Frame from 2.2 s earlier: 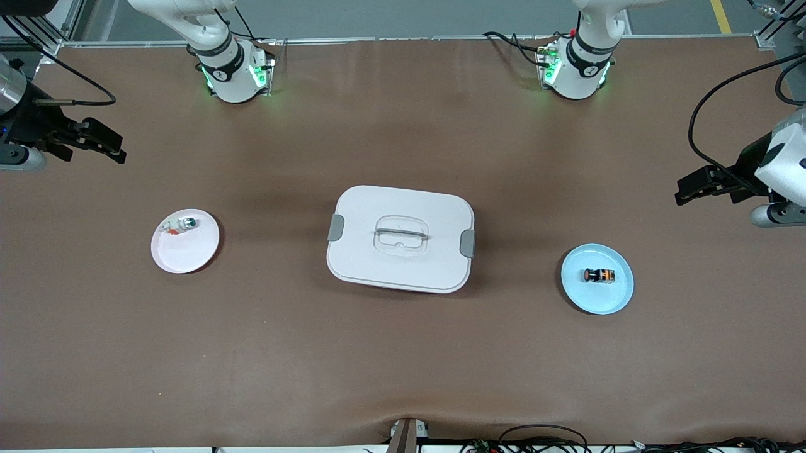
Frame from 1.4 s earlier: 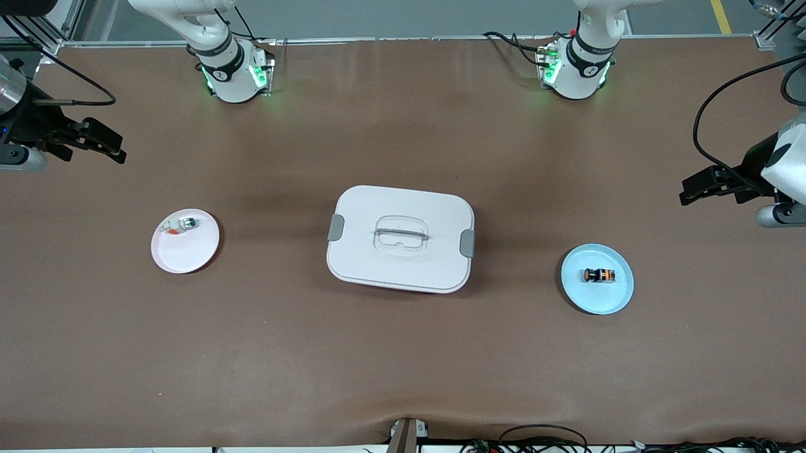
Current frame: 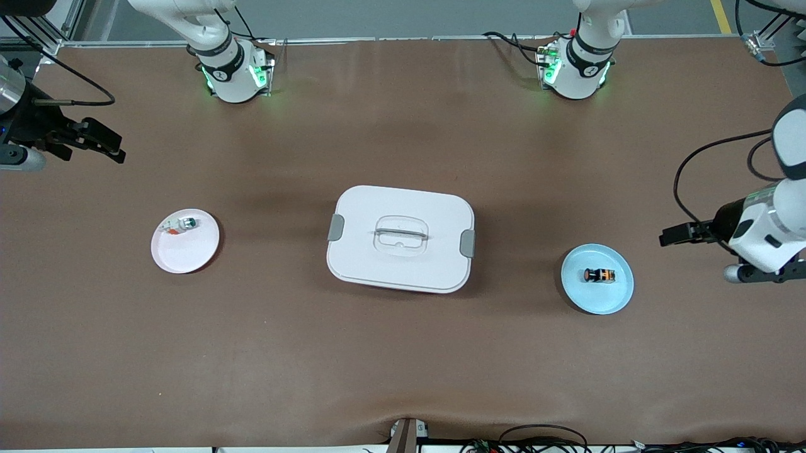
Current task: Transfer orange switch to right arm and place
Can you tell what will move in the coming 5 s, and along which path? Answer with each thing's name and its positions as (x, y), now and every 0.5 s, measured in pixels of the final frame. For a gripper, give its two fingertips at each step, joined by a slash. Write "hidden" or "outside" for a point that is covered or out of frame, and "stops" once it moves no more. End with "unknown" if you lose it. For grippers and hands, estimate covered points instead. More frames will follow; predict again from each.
robot's left gripper: (663, 241)/(706, 238) (641, 257)/(680, 255) (623, 269)/(660, 266) (614, 277)/(651, 275) (606, 281)/(642, 282) (592, 285)/(628, 287) (591, 281)/(626, 284) (590, 279)/(625, 281) (585, 277)/(619, 280) stops

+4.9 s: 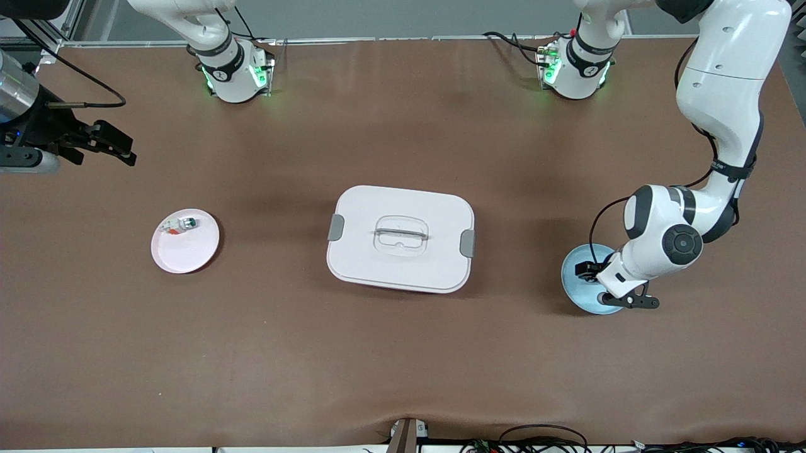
orange and black switch: (600, 276) (598, 275) (597, 274) (595, 274) (598, 273) (608, 268) (601, 250) (572, 232) (528, 218) (489, 212) (460, 214)
robot's left gripper: (582, 275)/(615, 278) (581, 275)/(613, 278) (584, 276)/(609, 279) (584, 277)/(609, 279) (587, 280)/(612, 282) (600, 274)/(627, 276) (591, 257)/(620, 257) (564, 238)/(593, 235) (520, 224)/(547, 213) (476, 221)/(498, 202) (451, 237)/(460, 209)
robot's right gripper: (84, 160)/(132, 161) (85, 160)/(133, 161) (85, 160)/(133, 161) (83, 159)/(132, 160) (96, 166)/(142, 167) (117, 190)/(160, 192) (112, 196)/(153, 200) (119, 196)/(160, 200) (128, 196)/(168, 199) (138, 198)/(176, 202) (160, 196)/(192, 200)

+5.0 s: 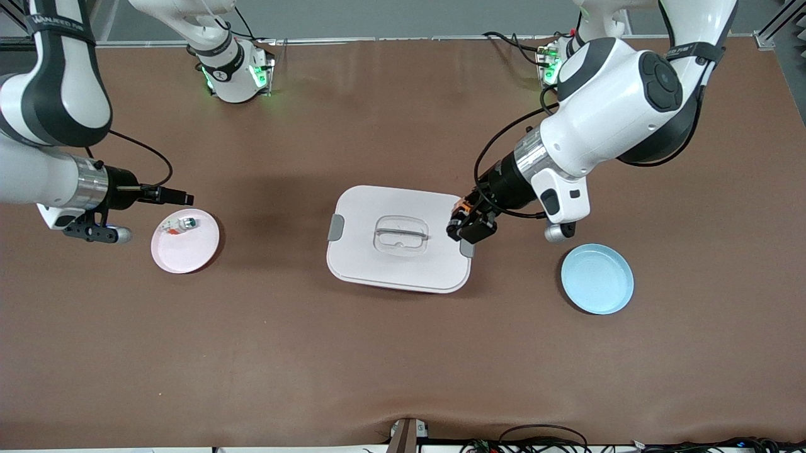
orange and black switch: (462, 214) (426, 214) (393, 201) (367, 186) (359, 180) stops
robot's left gripper: (452, 236)/(462, 208) (416, 240)/(421, 211) (388, 228)/(390, 198) (363, 211)/(362, 180) (355, 205)/(355, 174) stops
robot's right gripper: (158, 196)/(191, 200) (197, 201)/(224, 202) (261, 210)/(287, 204) (297, 201)/(327, 184) (315, 199)/(345, 179) (328, 191)/(358, 171) (333, 184)/(363, 165) (337, 181)/(368, 162) (338, 183)/(368, 164) (337, 187)/(367, 169) (337, 191)/(367, 174)

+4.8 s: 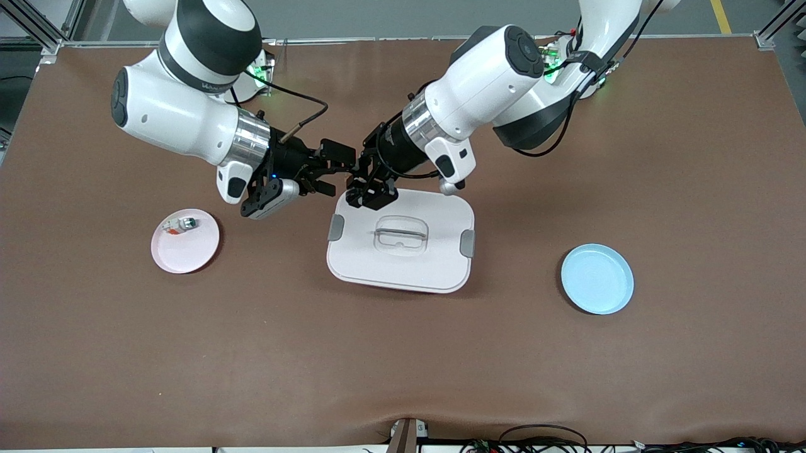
orange and black switch: (356, 177) (355, 176) (354, 176) (353, 176) (338, 202) (292, 228) (236, 241) (202, 246) (178, 249) (176, 251) (183, 251)
robot's left gripper: (352, 203)/(353, 172) (352, 202)/(352, 171) (351, 202)/(352, 171) (351, 202)/(351, 171) (354, 202)/(354, 160) (380, 200)/(382, 159) (415, 197)/(421, 159) (461, 183)/(476, 152) (533, 172)/(557, 143) (625, 151)/(657, 130) (667, 143)/(702, 128)
robot's right gripper: (337, 190)/(367, 173) (339, 191)/(367, 174) (354, 185)/(368, 176) (354, 185)/(367, 176) (342, 200)/(355, 188) (290, 227)/(301, 212) (225, 247)/(234, 232) (187, 252)/(193, 237) (165, 255)/(170, 241) (165, 258)/(169, 245) (173, 258)/(178, 245)

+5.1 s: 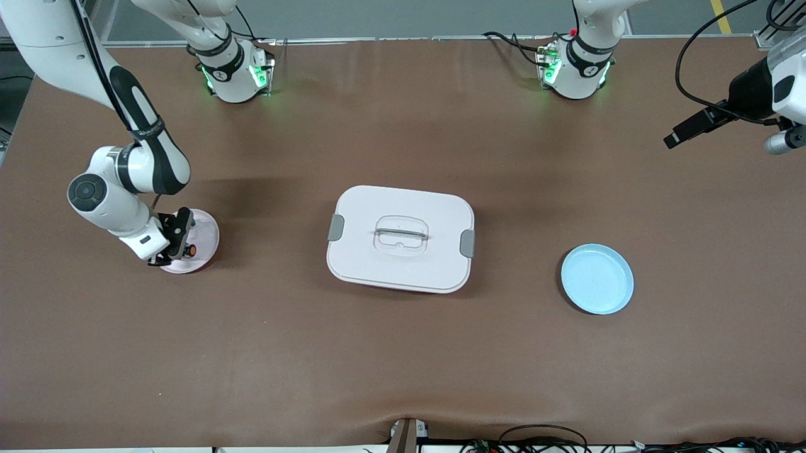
robot's left gripper: (667, 145)/(702, 130) (652, 173)/(688, 161) (661, 178)/(708, 176) (668, 177)/(718, 179) (668, 180)/(718, 181) (663, 180)/(716, 182) (664, 181)/(718, 182) (669, 185)/(722, 185) (669, 185)/(722, 186) (677, 188)/(730, 187) (675, 153)/(729, 153)
robot's right gripper: (175, 258)/(179, 245) (178, 256)/(182, 242) (181, 254)/(185, 241) (179, 258)/(185, 239) (165, 260)/(174, 228) (148, 255)/(164, 223) (131, 252)/(155, 224) (102, 236)/(134, 210) (84, 215)/(123, 193) (91, 214)/(133, 197) (78, 217)/(124, 202)

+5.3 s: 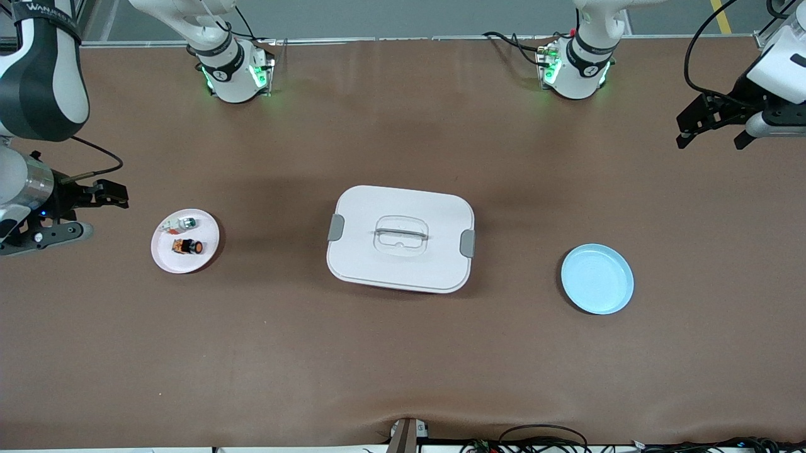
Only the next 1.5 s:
robot's right gripper: (76, 215)/(124, 203) (65, 203)/(115, 194) (53, 198)/(104, 197) (53, 201)/(104, 193)

